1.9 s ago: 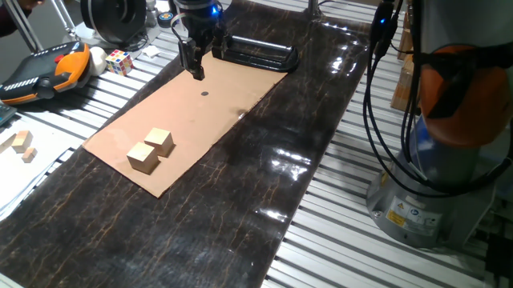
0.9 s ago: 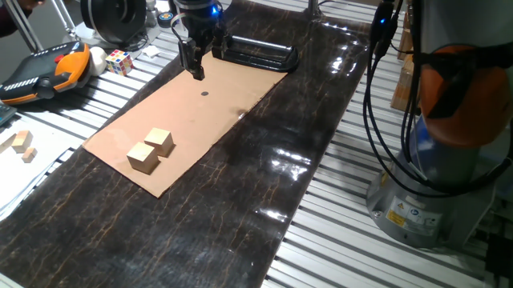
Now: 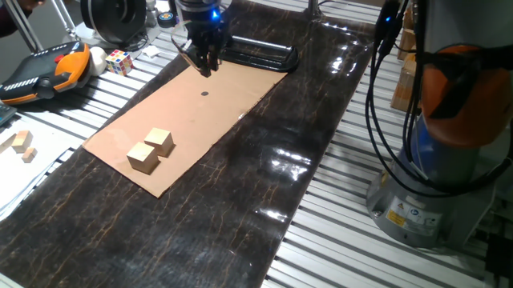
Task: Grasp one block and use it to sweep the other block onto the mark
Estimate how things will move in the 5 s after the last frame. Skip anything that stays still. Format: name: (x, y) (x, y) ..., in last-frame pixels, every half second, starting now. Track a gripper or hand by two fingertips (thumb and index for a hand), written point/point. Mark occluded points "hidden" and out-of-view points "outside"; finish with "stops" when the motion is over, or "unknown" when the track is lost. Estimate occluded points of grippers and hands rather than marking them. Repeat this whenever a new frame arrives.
human hand: (38, 3)/(44, 1) (38, 5)/(44, 3) (37, 8)/(43, 7) (37, 12)/(43, 11) (37, 16)/(43, 16) (37, 18)/(43, 18) (39, 18)/(46, 18) (45, 14)/(52, 13) (48, 7)/(57, 6) (46, 5)/(56, 3) (41, 7)/(50, 6)
gripper: (205, 74)/(213, 68) (206, 80)/(206, 79) (202, 93)/(202, 92) (199, 105)/(199, 105) (196, 114)/(197, 113) (191, 118)/(191, 118) (188, 118)/(188, 118) (188, 118)/(188, 118) (188, 118)/(188, 118) (187, 118)/(187, 118) (169, 126)/(170, 126)

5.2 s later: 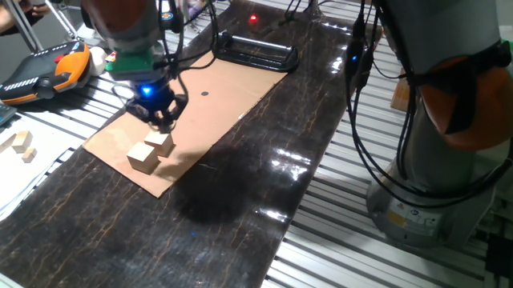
human hand: (38, 8)/(47, 7) (35, 10)/(43, 10) (32, 10)/(40, 12) (30, 10)/(38, 12) (30, 10)/(38, 13) (25, 10)/(33, 12) (21, 12)/(30, 13) (20, 13)/(29, 13) stops
gripper: (161, 130)/(161, 130) (150, 138)/(150, 138) (143, 139)/(144, 139) (142, 140)/(142, 140) (141, 142)/(142, 142) (142, 141)/(143, 141) (142, 141)/(143, 141) (139, 142)/(140, 142) (130, 142)/(144, 145) (122, 141)/(149, 147) (121, 144)/(153, 152)

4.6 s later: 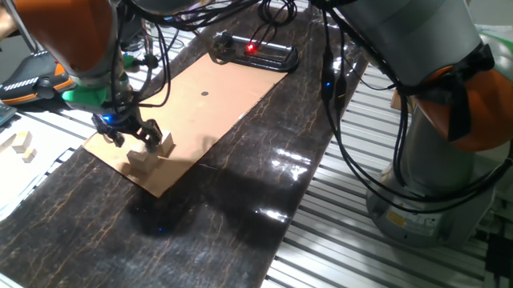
human hand: (18, 17)/(27, 15) (20, 16)/(29, 14) (22, 14)/(31, 10) (26, 11)/(34, 8) (27, 11)/(36, 8) stops
gripper: (122, 141)/(150, 148) (121, 145)/(153, 152) (123, 146)/(154, 154) (125, 148)/(155, 157) (127, 150)/(154, 158) (130, 152)/(153, 159) (133, 154)/(152, 159) (133, 152)/(152, 158) stops

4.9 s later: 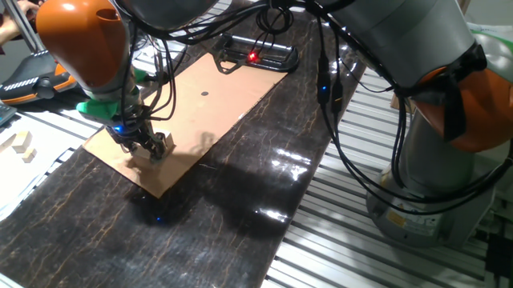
wooden block: (146, 155) (147, 155) (149, 153) (151, 151) (152, 150) (153, 149) (155, 148) (157, 146) (159, 144) stops
wooden block: (160, 142) (161, 141) (163, 140) (164, 138) (166, 137) (167, 136) (168, 135) (169, 133) (171, 131) stops
human hand: (30, 11)/(39, 8) (31, 11)/(40, 7) (33, 11)/(42, 7) (35, 10)/(44, 7) (37, 10)/(46, 7) (38, 10)/(46, 7) (38, 10)/(47, 6) (41, 9)/(50, 5) stops
gripper: (136, 150)/(155, 156) (138, 150)/(156, 155) (139, 148)/(158, 154) (142, 146)/(160, 152) (144, 145)/(162, 151) (144, 144)/(162, 150) (145, 144)/(163, 149) (147, 143)/(165, 147) (149, 142)/(167, 146) (150, 140)/(168, 145) (151, 138)/(170, 142)

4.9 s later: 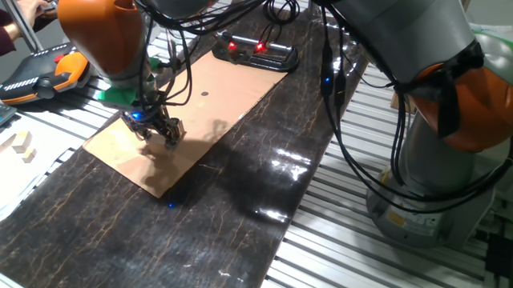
wooden block: (161, 142) (163, 139) (165, 138) (166, 136) (167, 135) (168, 134) (168, 133) (170, 131) (172, 130) stops
wooden block: (173, 129) (175, 126) (176, 125) (177, 123) (178, 122) (178, 121) (179, 120) (180, 118) (180, 117) stops
gripper: (151, 139)/(169, 143) (153, 137)/(172, 141) (154, 135)/(173, 139) (155, 134)/(173, 138) (156, 132)/(174, 136) (157, 131)/(175, 135) (157, 130)/(176, 134) (159, 128)/(177, 132) (161, 127)/(180, 130) stops

